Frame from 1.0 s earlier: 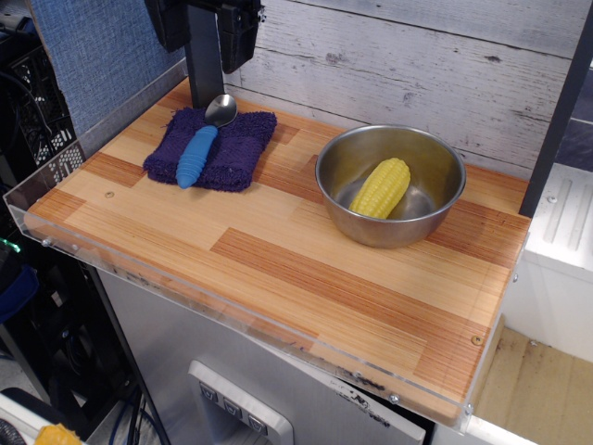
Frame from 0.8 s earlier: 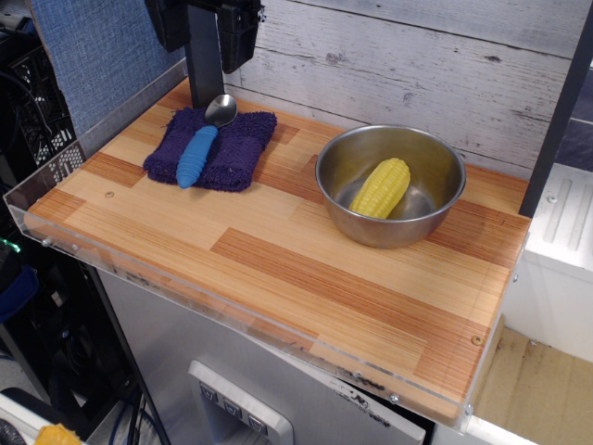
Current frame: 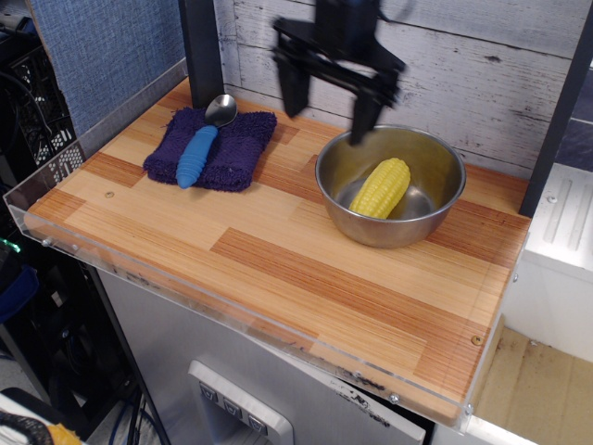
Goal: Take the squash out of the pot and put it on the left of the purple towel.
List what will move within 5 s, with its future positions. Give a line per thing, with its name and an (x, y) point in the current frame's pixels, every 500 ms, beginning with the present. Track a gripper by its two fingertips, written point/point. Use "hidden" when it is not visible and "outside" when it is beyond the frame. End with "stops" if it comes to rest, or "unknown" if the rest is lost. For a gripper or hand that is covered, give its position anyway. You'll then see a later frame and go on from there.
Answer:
yellow corn cob: (379, 192) (379, 192) (380, 193) (376, 182) (353, 124) (195, 100) (70, 116) (87, 153) (104, 189) (103, 182) (89, 173)
black robot gripper: (295, 115)/(357, 142) (337, 169)/(399, 195) (347, 204)/(408, 225) (347, 194)/(393, 213) (329, 136)/(378, 154) (170, 116)/(210, 132) (44, 129)/(83, 145) (62, 164)/(101, 180) (79, 198)/(118, 215) (82, 193)/(120, 210) (69, 184)/(106, 201)

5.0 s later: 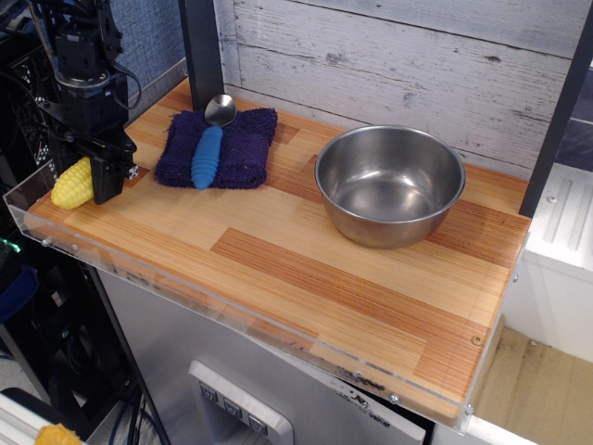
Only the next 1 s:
yellow corn cob: (89, 173) (99, 179) (121, 190)
black robot gripper: (69, 184)/(106, 201) (71, 174)/(117, 194) (70, 122)/(120, 144)

